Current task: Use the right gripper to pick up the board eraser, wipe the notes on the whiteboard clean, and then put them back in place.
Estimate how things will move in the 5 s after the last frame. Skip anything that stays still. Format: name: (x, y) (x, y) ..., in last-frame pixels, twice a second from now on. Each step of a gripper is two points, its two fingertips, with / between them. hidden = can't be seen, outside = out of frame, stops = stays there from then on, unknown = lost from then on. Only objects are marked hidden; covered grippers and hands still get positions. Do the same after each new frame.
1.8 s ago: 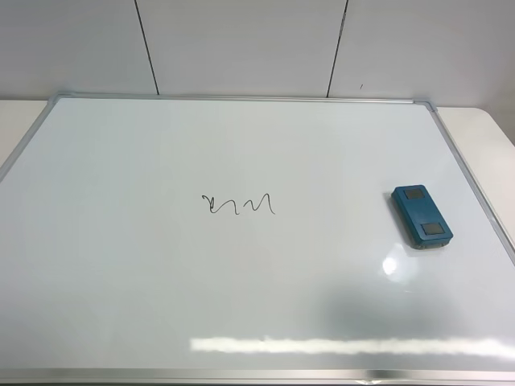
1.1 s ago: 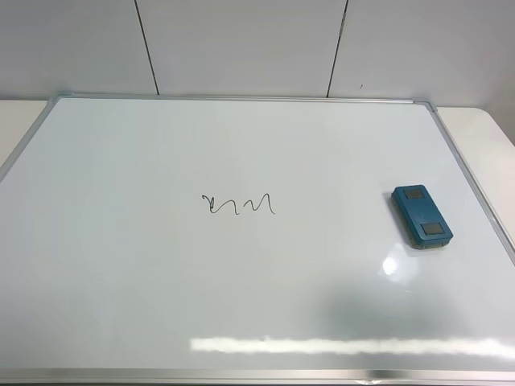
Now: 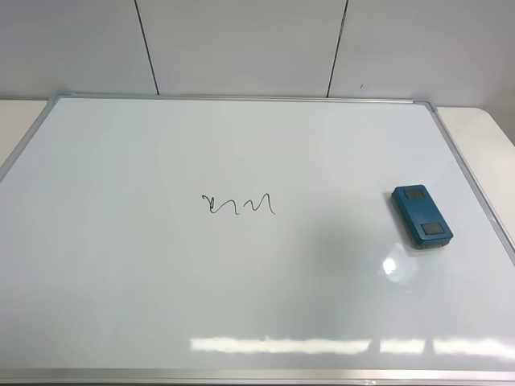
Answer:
blue board eraser: (422, 217) (422, 217) (422, 217) (422, 217) (422, 217) (422, 217) (422, 217) (420, 211) (399, 191) (337, 182) (298, 186)
black robot gripper: outside outside (445, 191)/(499, 191) (404, 211)/(472, 208) (401, 221)/(466, 215) (394, 223)/(458, 217) (398, 224)/(443, 218) (403, 218)/(433, 213) (383, 200)/(415, 193) (323, 192)/(352, 181) (284, 196)/(312, 183)

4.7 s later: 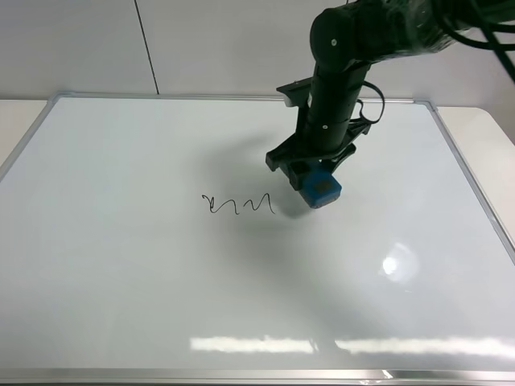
blue board eraser: (310, 179) (288, 193) (252, 201) (213, 207) (212, 196) (242, 172) (268, 147) (316, 143) (381, 188) (395, 201) (403, 216)
black robot gripper: (296, 189)/(324, 176) (275, 202)/(302, 189) (240, 212)/(265, 195) (201, 221)/(226, 200) (201, 209)/(225, 191) (230, 183)/(255, 169) (255, 158)/(281, 145) (302, 155)/(332, 142) (361, 197)/(396, 192) (374, 208)/(411, 207) (382, 220)/(419, 221)

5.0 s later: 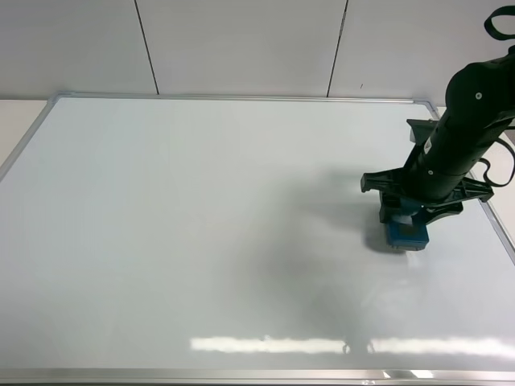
black robot gripper: (383, 222)/(420, 223) (387, 226)/(423, 227) (373, 224)/(438, 228) (381, 195)/(451, 202) outside outside outside outside outside outside outside

